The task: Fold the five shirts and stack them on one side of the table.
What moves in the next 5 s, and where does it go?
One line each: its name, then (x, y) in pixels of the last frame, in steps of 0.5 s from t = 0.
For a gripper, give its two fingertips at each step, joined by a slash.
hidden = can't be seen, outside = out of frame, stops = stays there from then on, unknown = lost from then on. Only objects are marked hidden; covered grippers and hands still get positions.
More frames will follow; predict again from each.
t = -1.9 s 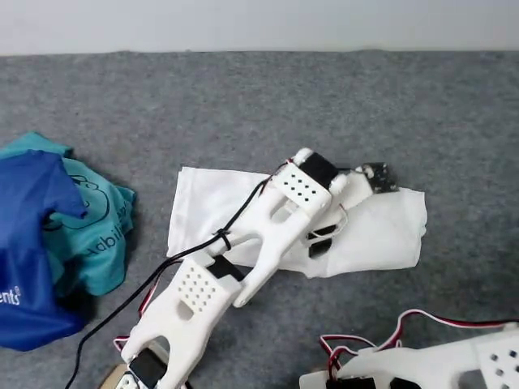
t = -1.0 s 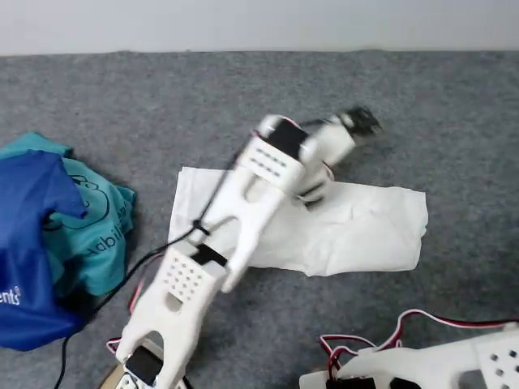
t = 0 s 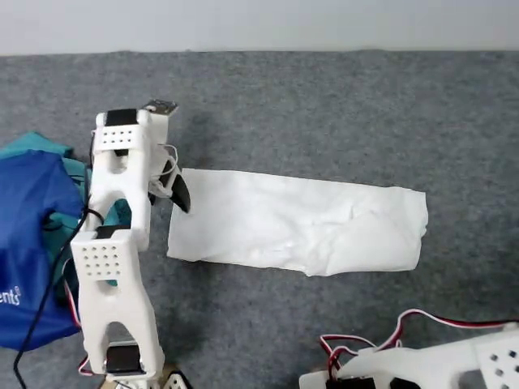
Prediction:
white shirt: (298, 223) (298, 223) (298, 223) (274, 215) (293, 216) (312, 217) (331, 219) (330, 222) (329, 225) stops
left gripper: (151, 207)/(187, 213) (159, 212)/(190, 217) (183, 213)/(189, 216) (160, 191)/(165, 193) (223, 202)/(228, 204) (286, 212)/(291, 216) (349, 223)/(354, 227) (325, 204)/(332, 210) (302, 185)/(311, 193) (298, 195)/(307, 203) (323, 247)/(329, 254)

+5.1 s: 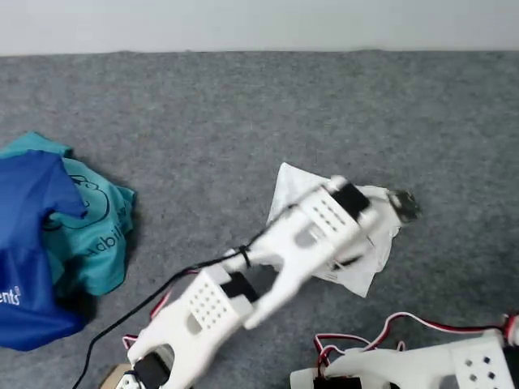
white shirt: (328, 227) (328, 227) (328, 227) (327, 229) (326, 230) (326, 230) (326, 230) (326, 230) (326, 229) (330, 224) (338, 218)
left gripper: (328, 258)/(333, 264) (357, 274)/(362, 281) (316, 235)/(323, 241) (264, 260)/(269, 265) (213, 203)/(221, 207) (132, 197)/(141, 200) (74, 217)/(84, 219) (69, 223)/(79, 224) (68, 221)/(78, 223) (69, 222)/(78, 224) (71, 225)/(80, 227)
right gripper: outside outside outside outside (461, 293)/(472, 297) (415, 256)/(426, 257) (383, 213)/(398, 213) (384, 197)/(401, 197) (382, 196)/(391, 196) (390, 186)/(397, 186) (397, 176)/(406, 177)

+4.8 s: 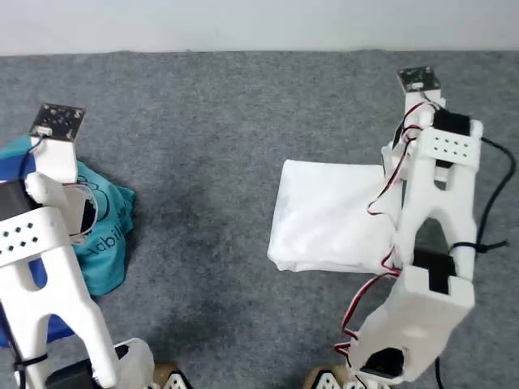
white shirt: (339, 217) (336, 219) (336, 220) (336, 222) (353, 218) (367, 210) stops
right gripper: (397, 172)/(405, 173) (397, 183)/(409, 184) (376, 210)/(415, 214) (367, 229)/(409, 228) (392, 214)/(415, 210) (407, 195)/(417, 189) (401, 177)/(417, 174) (381, 177)/(410, 182) (360, 195)/(398, 208) (351, 212)/(389, 230) (362, 217)/(381, 226)

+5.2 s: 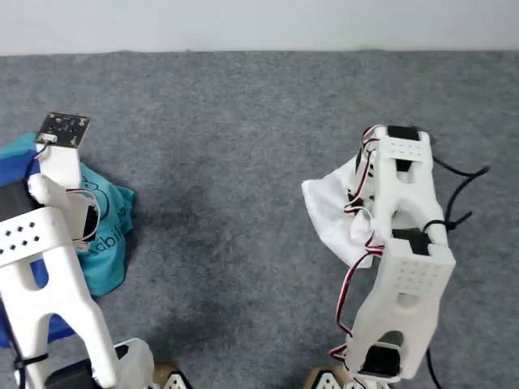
white shirt: (367, 207) (429, 215) (470, 224) (499, 230) stops
left gripper: (73, 231)/(83, 233) (73, 231)/(83, 233) (73, 231)/(83, 233) (73, 231)/(83, 233) (73, 231)/(83, 233) (73, 231)/(83, 233) (73, 231)/(83, 233) (73, 231)/(83, 233) (73, 231)/(83, 233) (66, 235)/(77, 237) (39, 245)/(51, 247)
right gripper: (367, 219)/(378, 224) (440, 224)/(449, 228) (481, 232)/(489, 236) (504, 238)/(515, 243) (486, 234)/(509, 244) (475, 227)/(500, 238) (468, 218)/(489, 227) (483, 227)/(499, 234) (508, 243)/(517, 249) (497, 232)/(511, 239) (478, 248)/(491, 253)

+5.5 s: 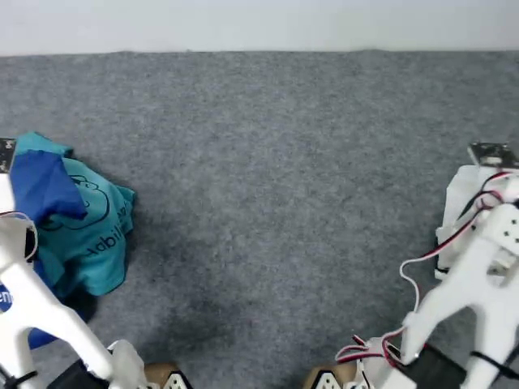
dark blue shirt: (19, 251) (16, 246) (16, 241) (17, 245) (18, 246) (18, 242) (19, 239) (22, 241) (23, 247) stops
left gripper: (12, 254)/(25, 258) (7, 241)/(14, 243) (12, 223)/(19, 224) (13, 235)/(24, 238) (13, 241)/(26, 245) (10, 221)/(20, 223) (13, 205)/(20, 207) (33, 211)/(42, 213) (37, 219)/(50, 223) (37, 215)/(48, 217) (38, 216)/(49, 218)
right gripper: (458, 263)/(470, 267) (459, 264)/(471, 268) (459, 264)/(471, 268) (453, 270)/(465, 274) (448, 275)/(461, 279) (448, 275)/(461, 279) (447, 274)/(460, 278) (439, 273)/(451, 277) (419, 273)/(431, 277) (415, 280)/(427, 284) (412, 286)/(424, 290)

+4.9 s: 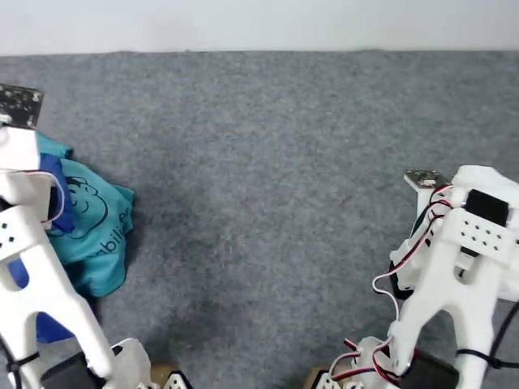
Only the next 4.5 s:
dark blue shirt: (23, 246) (23, 249) (21, 247) (29, 234) (38, 242) (39, 245) (39, 245) (39, 245) (27, 227) (25, 215)
teal printed shirt: (61, 217) (61, 217) (61, 217) (68, 212) (76, 224) (78, 227) (78, 227) (78, 227) (78, 227) (77, 234)
left gripper: (37, 211)/(46, 213) (27, 226)/(53, 229) (32, 219)/(41, 221) (42, 202)/(50, 204) (46, 207)/(56, 209) (31, 261)/(47, 265) (40, 292)/(54, 297) (53, 309)/(61, 312) (12, 273)/(19, 276) (3, 220)/(11, 224)

